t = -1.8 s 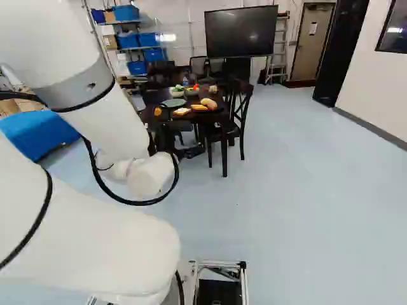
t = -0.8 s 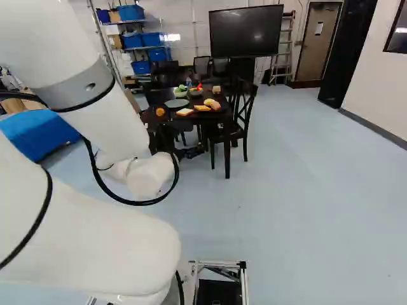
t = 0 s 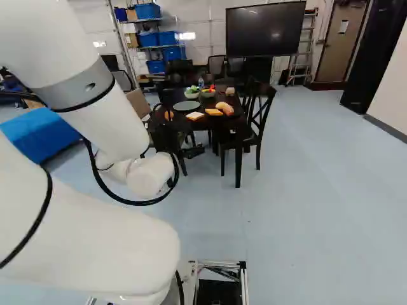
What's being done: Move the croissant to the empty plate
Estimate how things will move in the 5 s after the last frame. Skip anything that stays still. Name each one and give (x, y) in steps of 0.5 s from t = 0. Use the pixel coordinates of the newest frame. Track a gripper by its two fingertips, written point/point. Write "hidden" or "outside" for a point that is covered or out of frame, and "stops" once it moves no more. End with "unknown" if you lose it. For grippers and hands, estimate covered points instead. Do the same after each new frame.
golden-brown croissant: (169, 115) (181, 118) (185, 121) (189, 125) (191, 129) (189, 135) (188, 140) stops
black gripper with red fingertips: (168, 147)/(202, 148) (168, 147)/(202, 148) (168, 147)/(202, 148) (168, 147)/(202, 148) (168, 147)/(202, 147) (168, 147)/(202, 147) (168, 147)/(202, 147) (168, 146)/(202, 147) (167, 139)/(202, 139) (167, 134)/(201, 134) (168, 130)/(201, 130)

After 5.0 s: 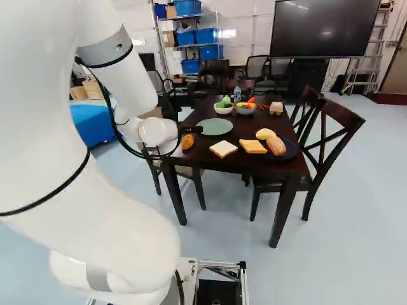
black gripper with red fingertips: (168, 130)/(201, 130) (169, 128)/(200, 128) (168, 131)/(198, 130) (167, 133)/(196, 133) (166, 136)/(194, 135) (163, 132)/(190, 134) (163, 131)/(189, 133) (166, 130)/(192, 133) (172, 134)/(196, 137) (175, 136)/(198, 140) (177, 138)/(197, 141)

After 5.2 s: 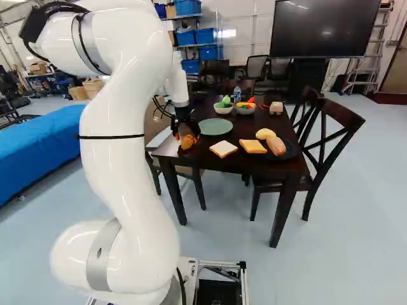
golden-brown croissant: (188, 142) (187, 142) (187, 141) (187, 139) (190, 134) (196, 126) (201, 121) (204, 118) (205, 116) (211, 118) (211, 121)
black gripper with red fingertips: (177, 139)/(196, 142) (179, 139)/(194, 141) (180, 139)/(193, 140) (180, 136)/(193, 138) (183, 131)/(196, 133) (190, 124)/(203, 126) (195, 119)/(207, 120) (198, 118)/(211, 118) (199, 114)/(212, 116) (204, 116)/(216, 118) (202, 118)/(218, 120)

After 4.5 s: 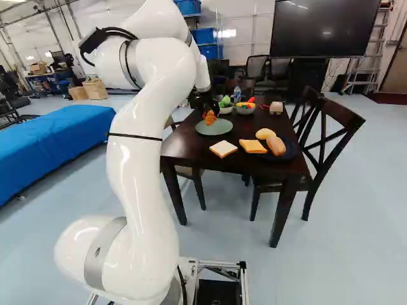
golden-brown croissant: (211, 118) (211, 121) (211, 125) (211, 127) (211, 127) (211, 127) (211, 127) (211, 127) (211, 127) (211, 126) (211, 122)
black gripper with red fingertips: (204, 116)/(216, 118) (202, 118)/(218, 120) (200, 120)/(221, 122) (199, 119)/(222, 122) (198, 116)/(221, 119) (197, 113)/(221, 116) (196, 112)/(220, 116) (195, 116)/(220, 119) stops

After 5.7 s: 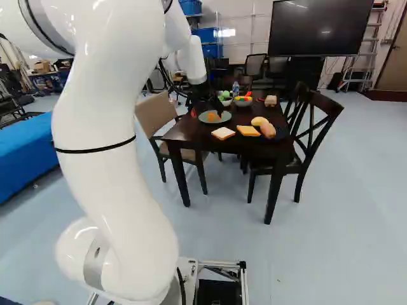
black gripper with red fingertips: (195, 118)/(219, 120) (195, 118)/(219, 120) (193, 118)/(219, 120) (191, 120)/(218, 122) (188, 124)/(215, 126) (181, 127)/(209, 129) (171, 129)/(201, 131) (167, 133)/(199, 134) (167, 139)/(201, 139) (168, 145)/(202, 145) (168, 147)/(202, 147)

